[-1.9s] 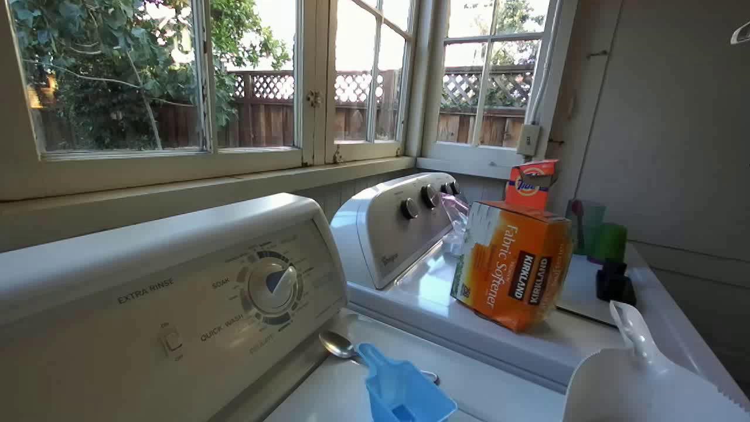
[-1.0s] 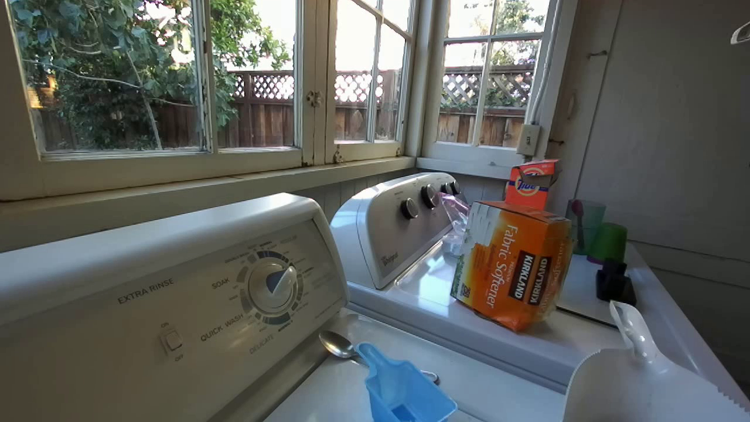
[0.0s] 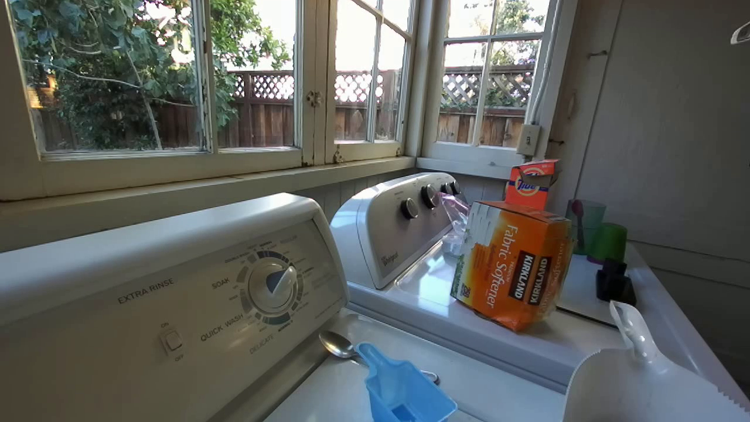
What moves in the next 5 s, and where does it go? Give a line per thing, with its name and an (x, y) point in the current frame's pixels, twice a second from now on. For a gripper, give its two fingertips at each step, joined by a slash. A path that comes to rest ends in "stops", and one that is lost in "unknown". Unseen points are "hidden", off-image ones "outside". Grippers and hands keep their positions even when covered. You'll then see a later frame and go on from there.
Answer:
gripper: outside (739, 162)/(736, 167) (680, 172)/(675, 181) (633, 174)/(617, 181) (605, 181)/(581, 186) (606, 186)/(576, 190) (597, 212)/(559, 215) (594, 229)/(557, 232) (580, 240)/(544, 243) (567, 245)/(531, 247) (551, 256)/(530, 257)

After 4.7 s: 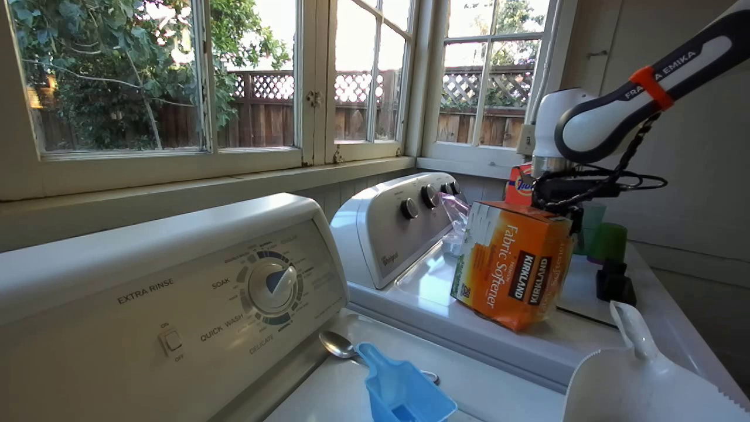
small blue bowl: hidden hidden hidden hidden hidden (512, 143) (533, 107) (543, 113) (544, 134) (545, 155) (539, 159)
gripper: (561, 251)/(528, 252) (544, 257)/(533, 257) (535, 250)/(533, 250) (532, 242)/(530, 242) (528, 216)/(526, 216) (529, 144)/(527, 143) (566, 102)/(565, 102) (576, 126)/(575, 126) (574, 150)/(573, 149) (572, 159)/(571, 159) (559, 158)/(558, 158)

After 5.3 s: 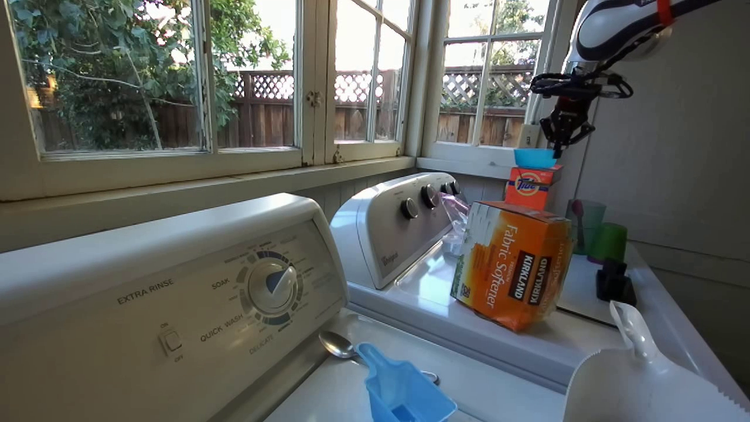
gripper: (558, 159)/(556, 159) (567, 155)/(549, 150) (583, 134)/(544, 128) (595, 149)/(550, 146) (583, 157)/(538, 154) (569, 199)/(524, 203) (571, 204)/(527, 208) (568, 224)/(530, 234) (567, 225)/(530, 235) (578, 247)/(560, 268) (577, 269)/(594, 296)

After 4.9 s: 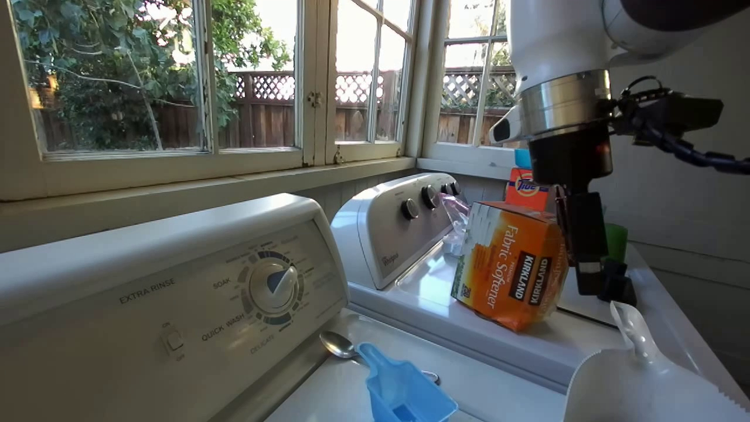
blue plastic scoop: (404, 390) (404, 390) (404, 390) (404, 390) (404, 390) (404, 390) (404, 390) (411, 389) (424, 384) stops
gripper: (577, 266)/(590, 293) (581, 282)/(602, 315) (563, 314)/(573, 354) (536, 367)/(532, 418) (520, 372)/(484, 405) (462, 420)/outside outside outside outside outside outside

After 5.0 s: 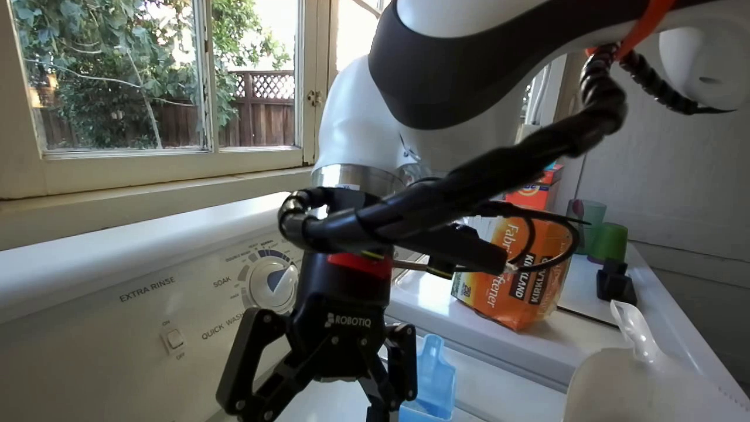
white and black hand brush: hidden hidden hidden hidden hidden hidden hidden (203, 416) (209, 411) (213, 404) (233, 407)
gripper: outside outside outside outside outside outside outside (214, 399)/(183, 398) (228, 388)/(198, 387) (233, 370)/(206, 366) (235, 381)/(208, 377)

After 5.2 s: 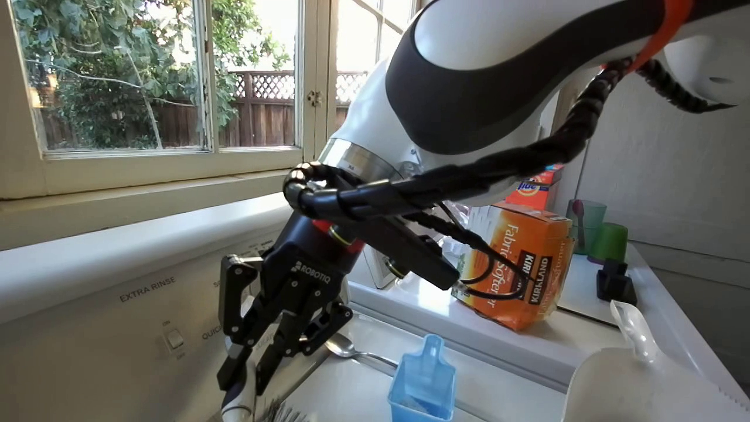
white and black hand brush: (246, 411) (266, 420) (308, 419) (352, 417) (383, 414) (380, 408) (374, 394) (334, 401) (323, 408) (311, 414) (301, 420)
gripper: (252, 389)/(225, 385) outside outside outside outside outside (377, 391)/(357, 385) (337, 407)/(316, 402) outside outside outside

